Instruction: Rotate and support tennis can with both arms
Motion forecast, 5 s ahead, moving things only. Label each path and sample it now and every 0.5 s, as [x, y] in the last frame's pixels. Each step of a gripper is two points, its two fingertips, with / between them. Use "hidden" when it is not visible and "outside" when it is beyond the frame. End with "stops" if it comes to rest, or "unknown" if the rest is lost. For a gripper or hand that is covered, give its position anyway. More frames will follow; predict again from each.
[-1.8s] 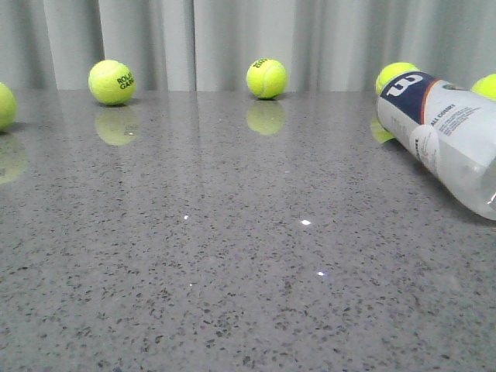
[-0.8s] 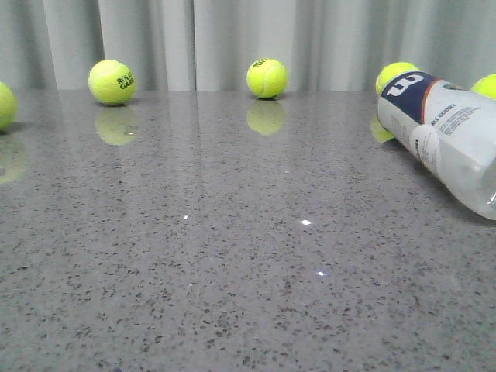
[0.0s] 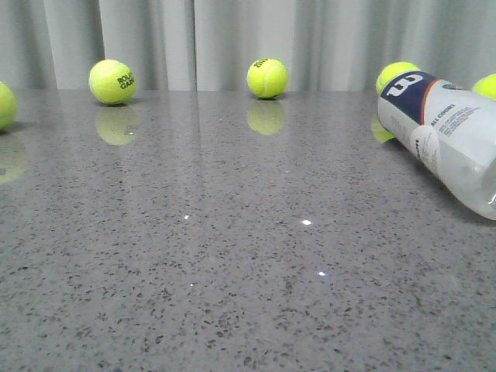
white and blue Wilson tennis can: [445, 136] [445, 136] [440, 137] [437, 130] [312, 105] [305, 115] [297, 125] [290, 132] stops
robot's right gripper: outside outside [470, 130]/outside [450, 177]/outside [357, 172]/[355, 144] [344, 199]/[334, 165] [345, 198]/[332, 159] [376, 60]/[377, 51] [384, 74]/[384, 74] outside outside

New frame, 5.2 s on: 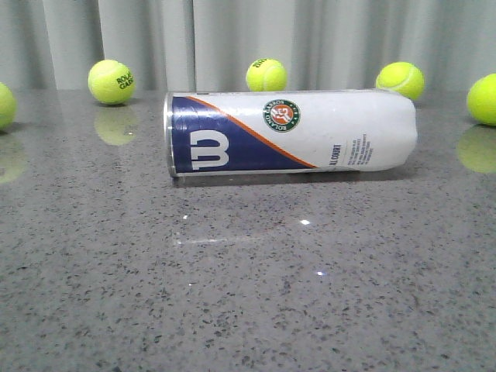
white and blue Wilson tennis can: [290, 133] [292, 135] [290, 132] [292, 134] [294, 120] [276, 68] [227, 10] [192, 46] [196, 59] [196, 65] [192, 68]
robot's left gripper: outside outside [47, 89]/[85, 41] [175, 138]/[199, 87] [256, 119]/[262, 106] [268, 49]/[269, 45] outside outside outside outside outside

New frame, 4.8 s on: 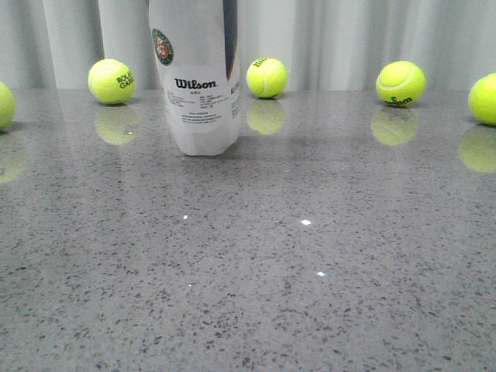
white and blue Wilson tennis can: [197, 68] [184, 67] stops

